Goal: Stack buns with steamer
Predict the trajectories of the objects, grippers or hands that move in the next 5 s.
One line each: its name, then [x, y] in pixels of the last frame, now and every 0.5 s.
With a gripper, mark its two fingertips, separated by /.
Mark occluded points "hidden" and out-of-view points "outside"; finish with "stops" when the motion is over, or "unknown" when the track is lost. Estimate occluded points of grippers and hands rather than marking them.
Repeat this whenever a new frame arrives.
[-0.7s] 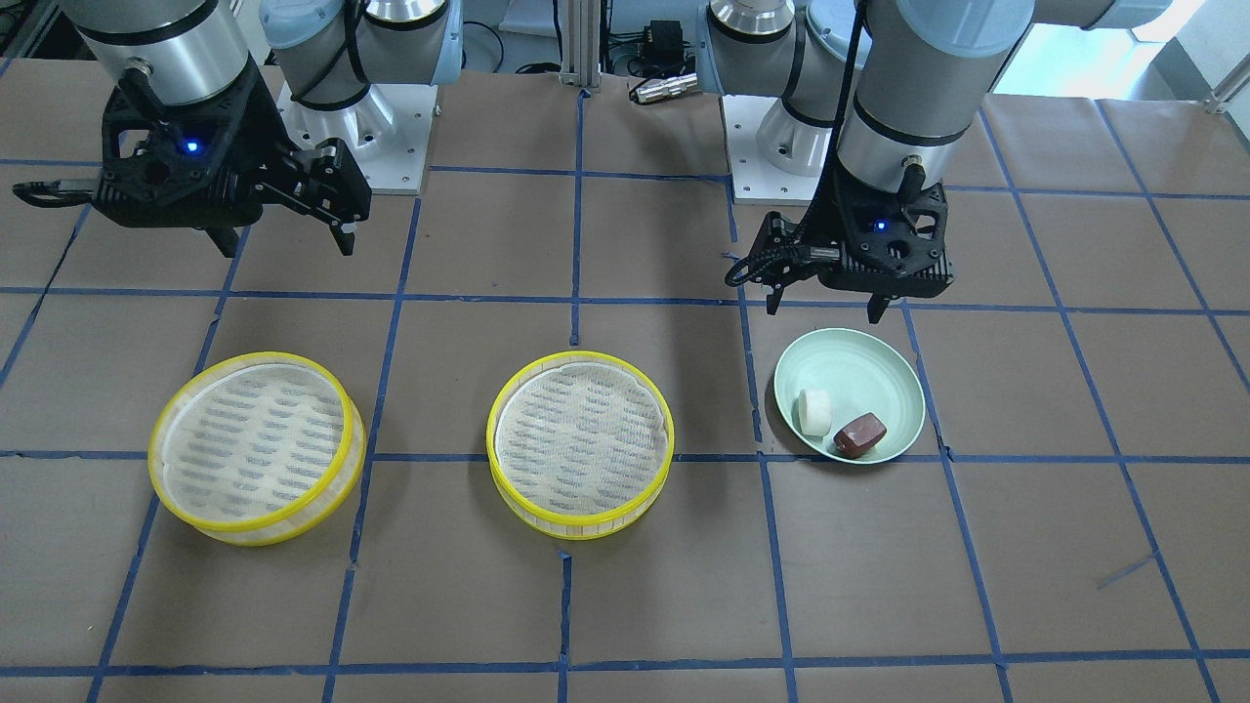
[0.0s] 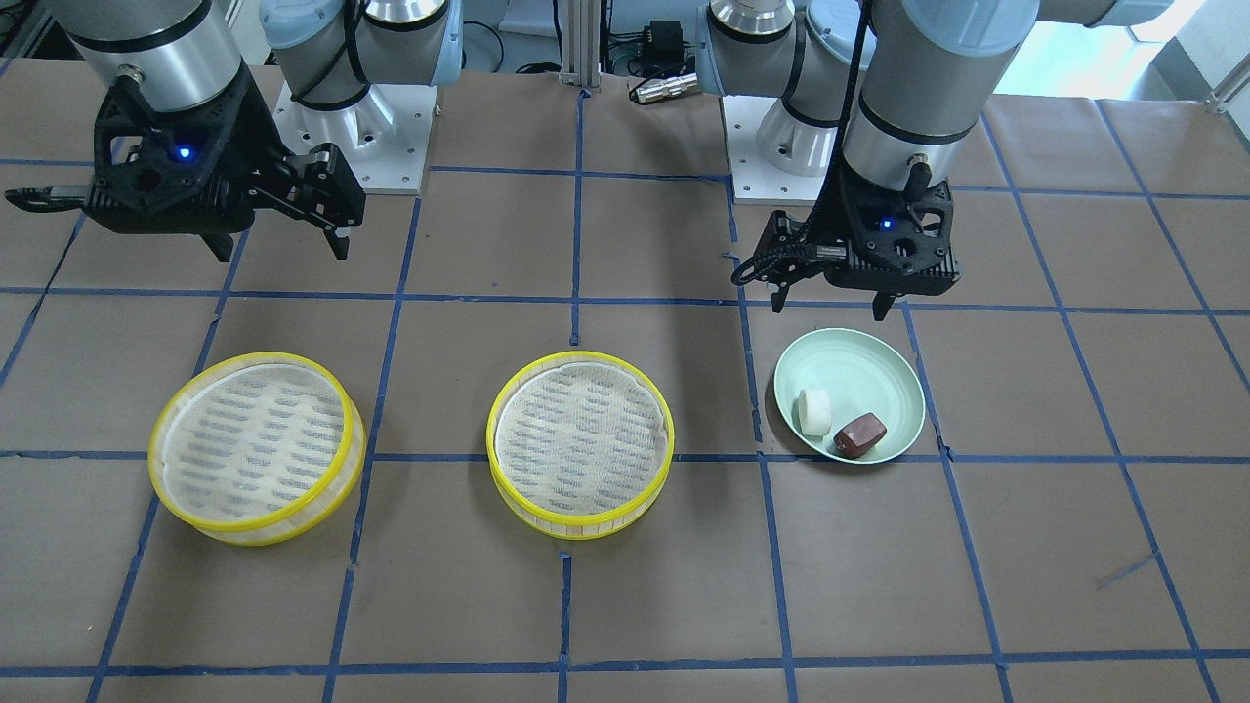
yellow-rimmed steamer tray: [258, 447] [258, 447] [258, 447] [258, 447] [258, 447] [251, 442] [237, 431] [223, 420] [282, 423] [345, 426] [423, 425]
white bun: [812, 410] [812, 410] [812, 410] [812, 410] [812, 410] [786, 407] [732, 401] [678, 395] [623, 398] [567, 402] [535, 404]
robot's left gripper: [870, 315]/[778, 307] [861, 342]/[777, 336] [862, 363]/[789, 363] [842, 378]/[778, 378] [837, 390]/[788, 390] [820, 396]/[815, 396] [791, 383]/[786, 383] [688, 372]/[683, 372] [647, 387]/[622, 387] [693, 394]/[622, 392] [854, 431]/[780, 425]
robot's right gripper: [339, 251]/[233, 253] [242, 282]/[140, 273] [159, 344]/[67, 330] [181, 404]/[100, 405] [195, 449]/[124, 455] [179, 455]/[148, 457] [165, 455]/[158, 456] [130, 427]/[123, 428] [125, 410]/[118, 411] [205, 419]/[198, 420] [361, 412]/[353, 412]

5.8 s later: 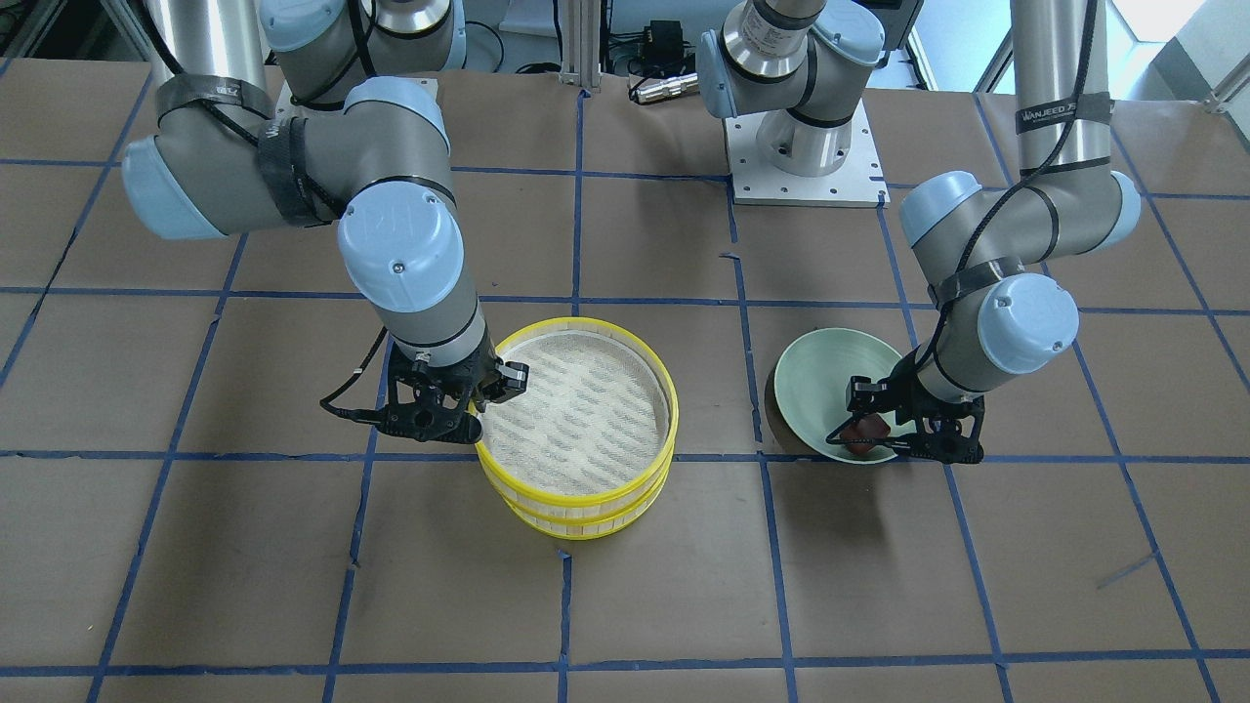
brown bun: [859, 434] [864, 428] [868, 423] [804, 418] [717, 412] [643, 410] [616, 421] [594, 433] [585, 448] stops
robot's left gripper: [898, 416]/[852, 412] [869, 416]/[861, 415] [870, 411]/[868, 411] [859, 391]/[856, 391] [758, 385]/[755, 386] [632, 389]/[625, 390] [635, 402]/[581, 418] [792, 431]/[711, 438] [909, 348]/[823, 349] [933, 241]/[843, 241] [932, 215]/[841, 214]
robot's right gripper: [480, 401]/[473, 400] [485, 407]/[479, 406] [488, 409]/[481, 408] [497, 409]/[471, 406] [479, 369]/[398, 361] [378, 246]/[287, 237] [356, 211]/[260, 209] stops

